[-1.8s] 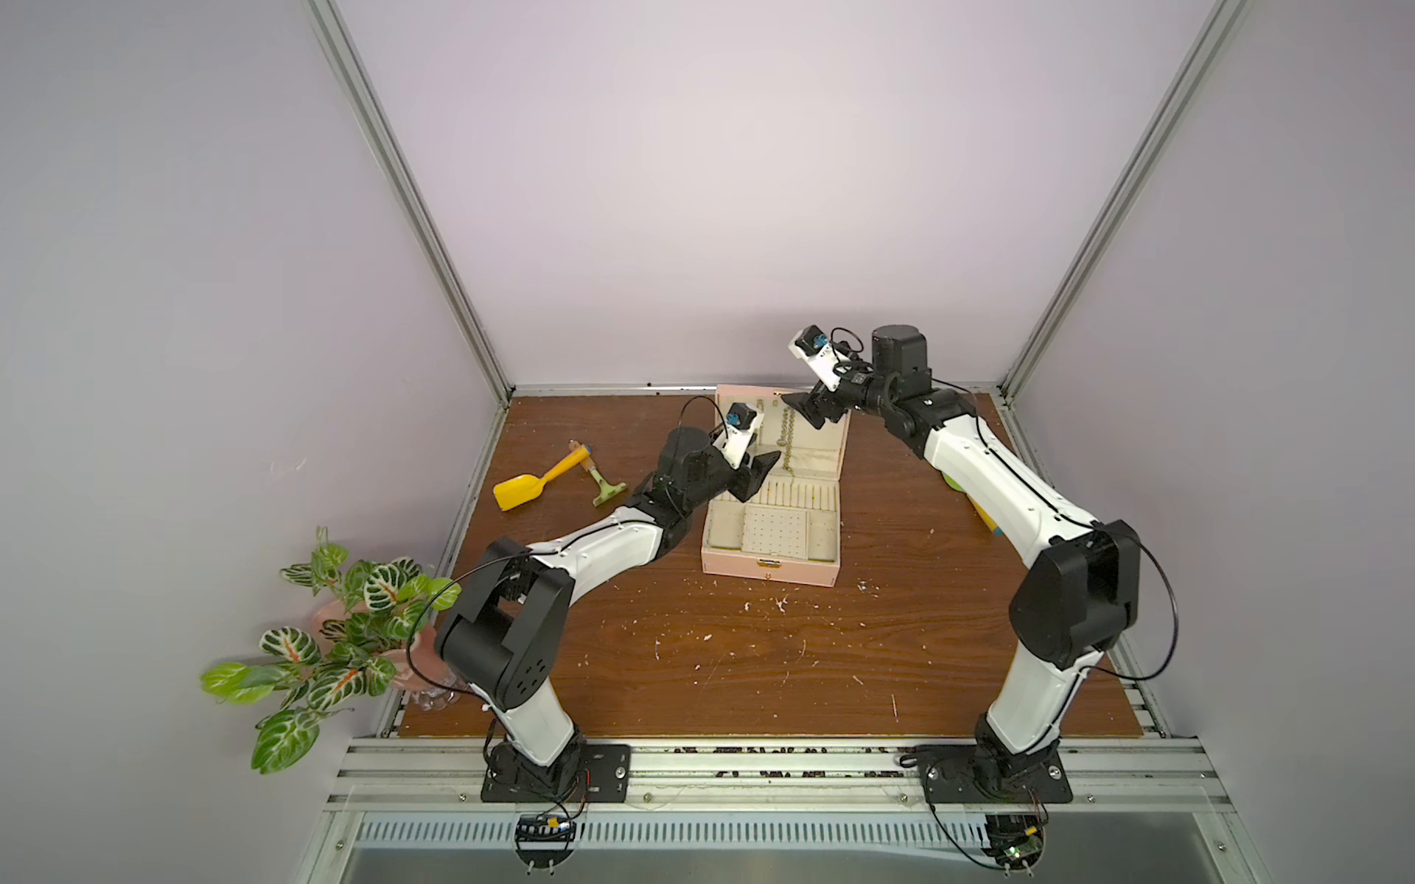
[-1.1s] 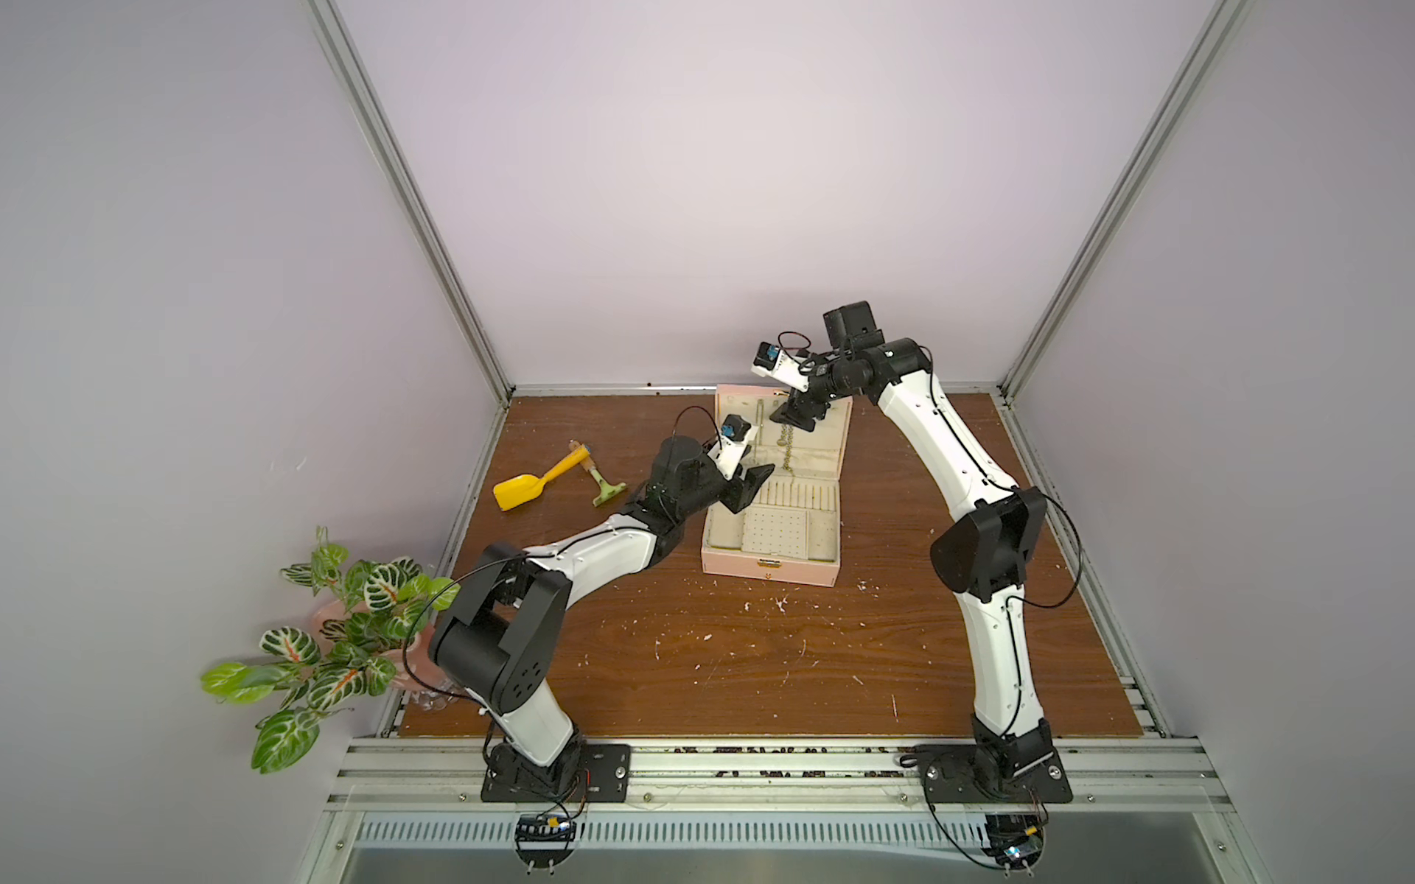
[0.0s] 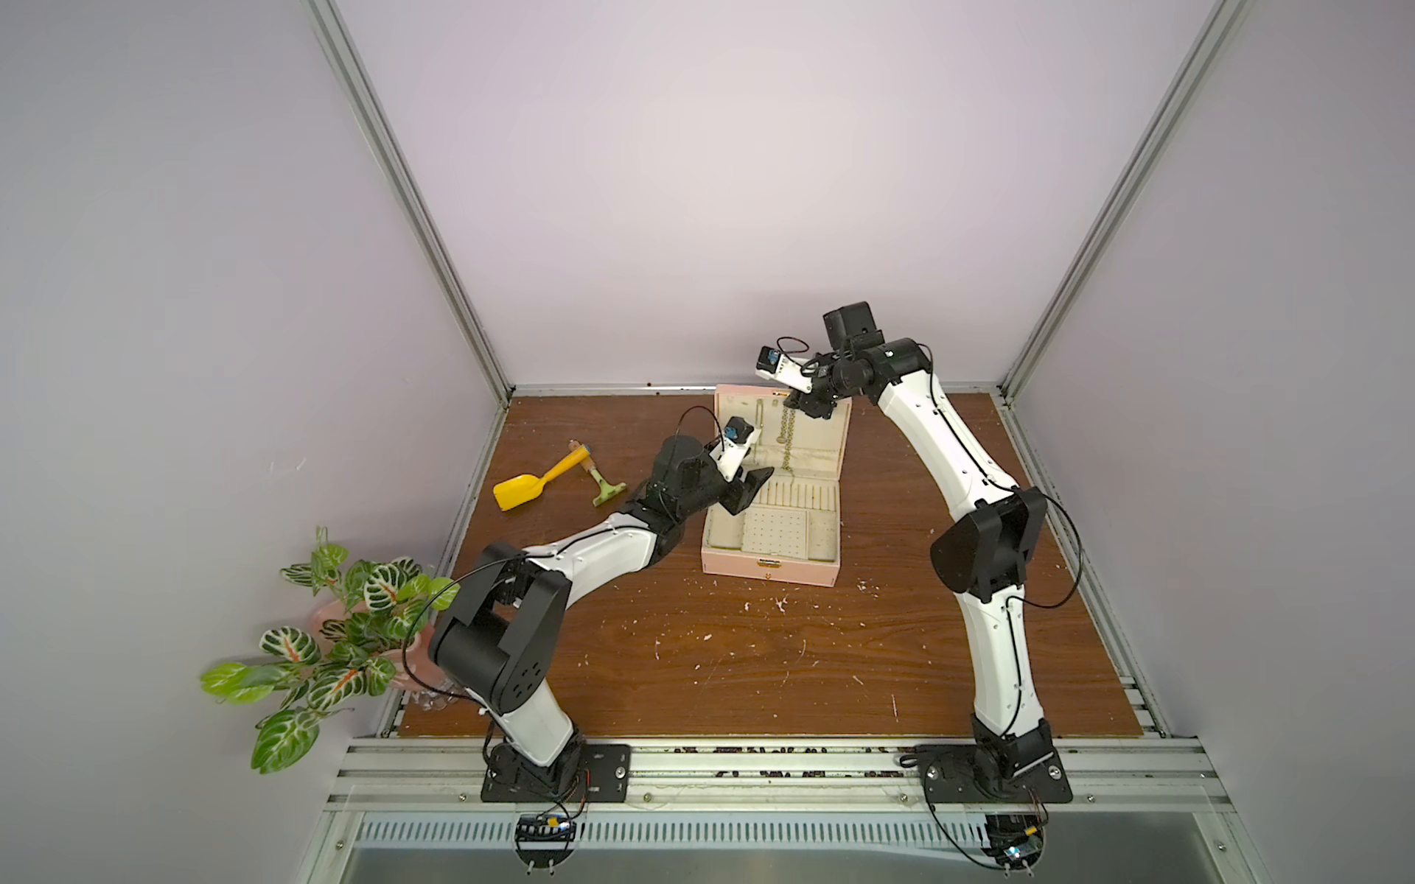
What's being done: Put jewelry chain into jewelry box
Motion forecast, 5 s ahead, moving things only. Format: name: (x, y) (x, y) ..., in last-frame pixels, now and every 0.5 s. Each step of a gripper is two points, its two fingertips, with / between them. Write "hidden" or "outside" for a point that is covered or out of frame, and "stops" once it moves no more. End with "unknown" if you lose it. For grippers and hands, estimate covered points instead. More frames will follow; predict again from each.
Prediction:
robot's right gripper: (787, 399)/(791, 387) (791, 398)/(793, 389) (779, 399)/(792, 367) (787, 379)/(818, 341) (796, 448)/(827, 431) (788, 473)/(804, 471) (813, 464)/(825, 466) (826, 455)/(836, 456) (824, 460)/(838, 457) (830, 476)/(845, 471) (832, 482)/(849, 476)

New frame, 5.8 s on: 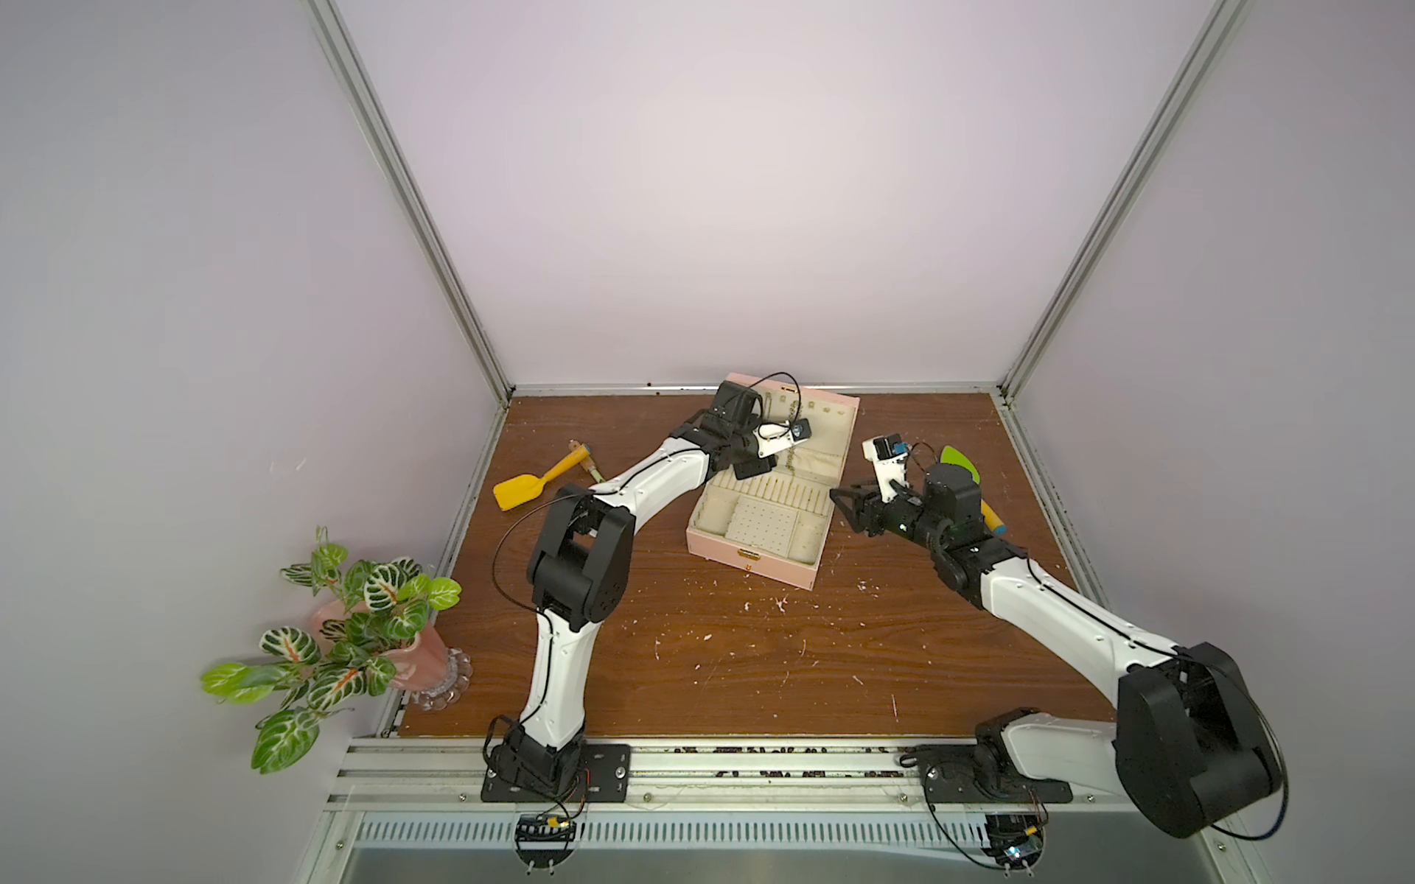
robot's right gripper: (831, 490)/(849, 482) (831, 495)/(849, 486) (830, 498)/(848, 489) (829, 494)/(853, 493) (813, 506)/(833, 506) (833, 495)/(837, 495) (843, 495)/(848, 494) (821, 476)/(830, 475) (786, 458)/(791, 457) (784, 442)/(791, 442) (785, 437)/(792, 437)

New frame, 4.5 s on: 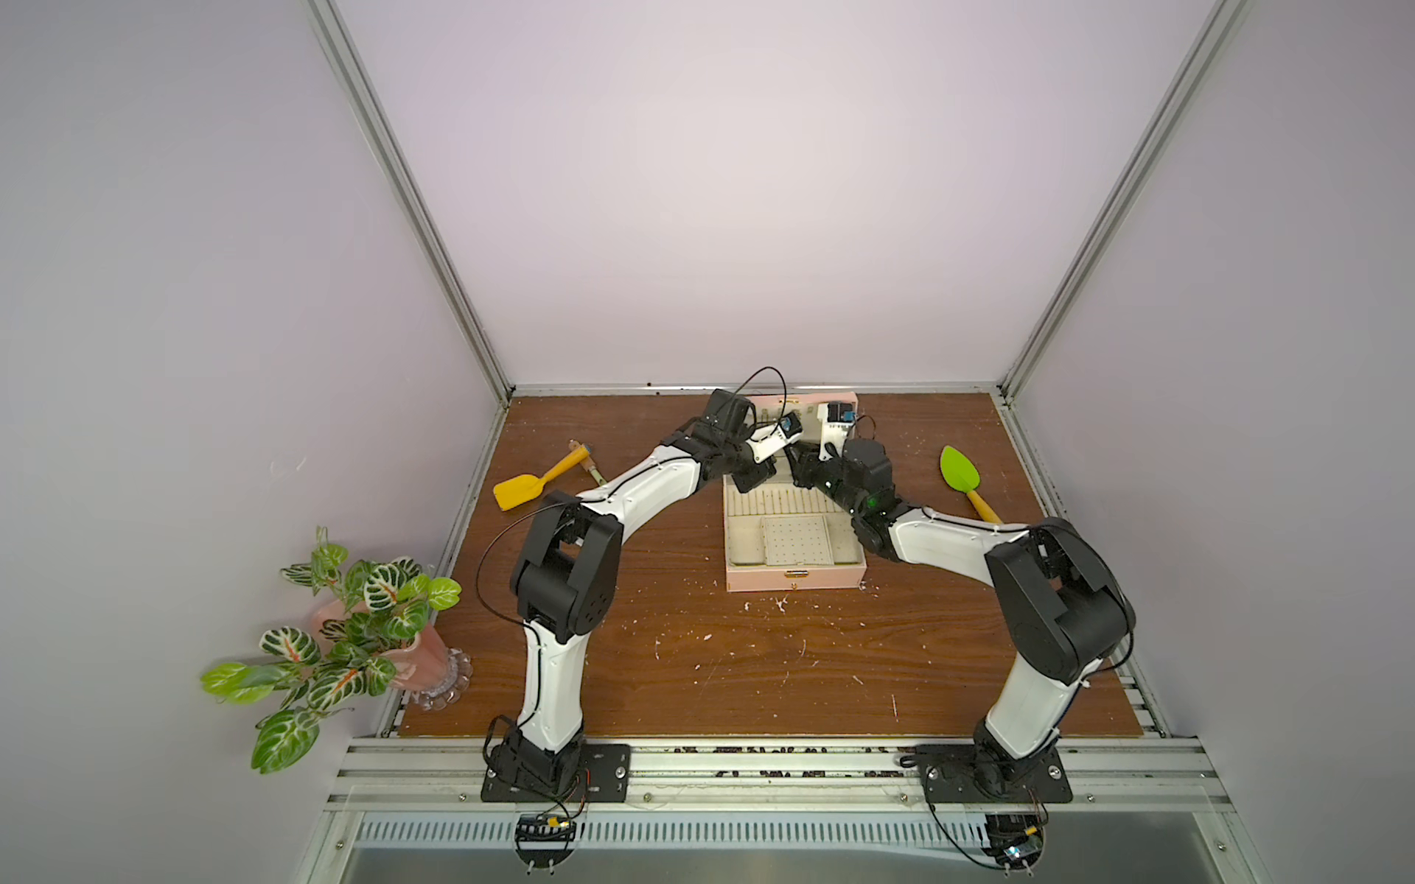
robot's right gripper: (784, 442)/(791, 442) (785, 437)/(792, 437) (782, 436)/(782, 436) (787, 444)/(787, 444) (790, 452)/(790, 452) (791, 454)/(791, 454) (789, 454)/(789, 454) (787, 466)/(787, 466) (787, 476)/(798, 476) (797, 471)/(808, 471) (790, 456)/(798, 456)

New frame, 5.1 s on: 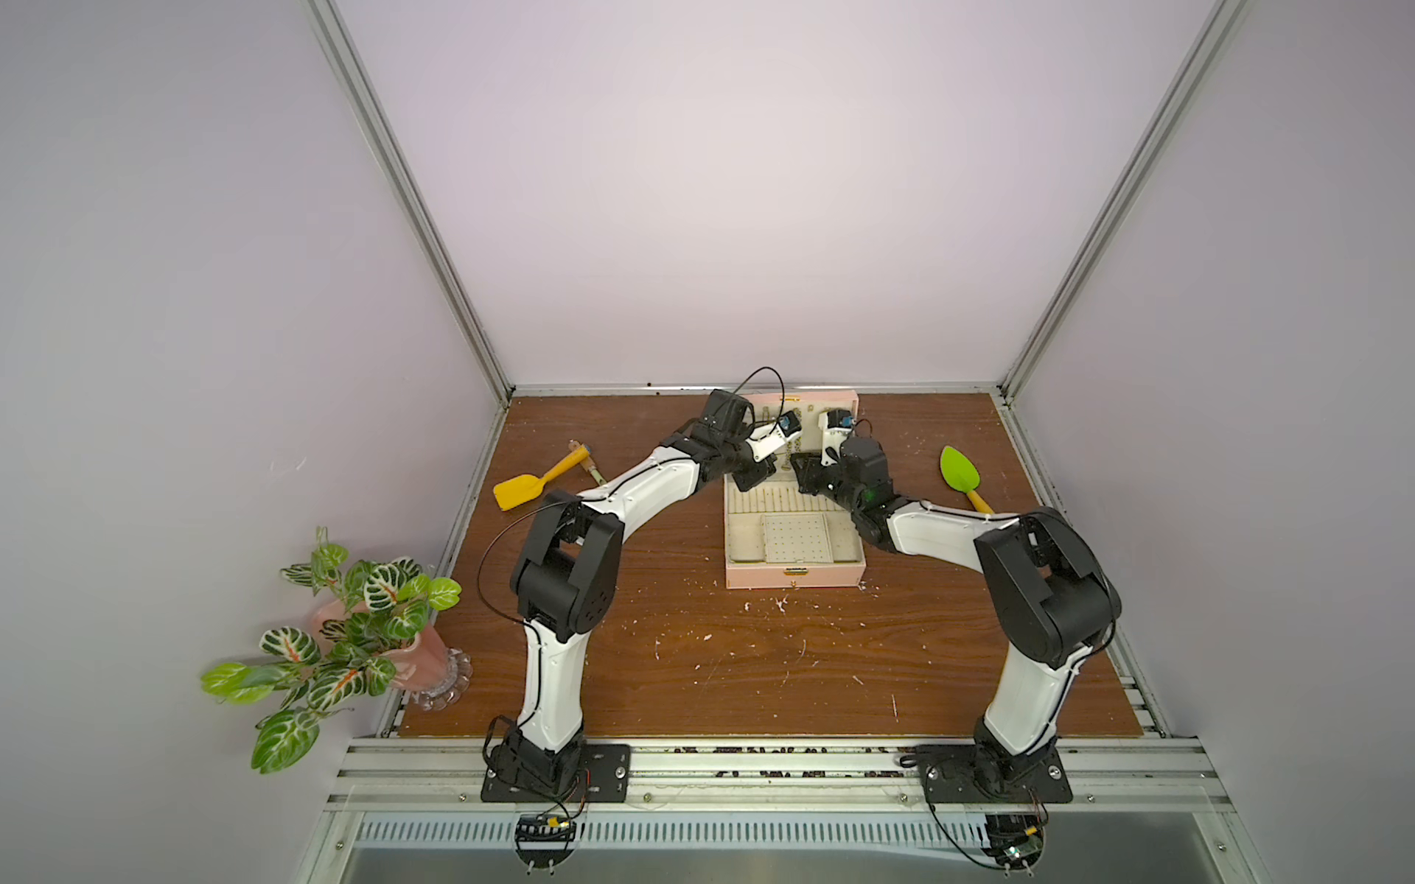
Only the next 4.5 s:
robot's left gripper: (775, 458)/(776, 459) (775, 458)/(776, 459) (776, 459)/(776, 460) (776, 459)/(776, 460) (776, 459)/(776, 460) (776, 459)/(776, 460) (774, 451)/(783, 466) (763, 454)/(781, 482) (596, 497)/(649, 504) (560, 532)/(615, 530)
robot's right gripper: (791, 456)/(797, 456) (798, 454)/(798, 454) (800, 427)/(800, 427) (800, 424)/(800, 424) (801, 436)/(801, 436) (801, 448)/(810, 448) (831, 452)/(848, 451) (869, 491)/(901, 488) (925, 495)/(969, 502) (922, 508)/(973, 510)

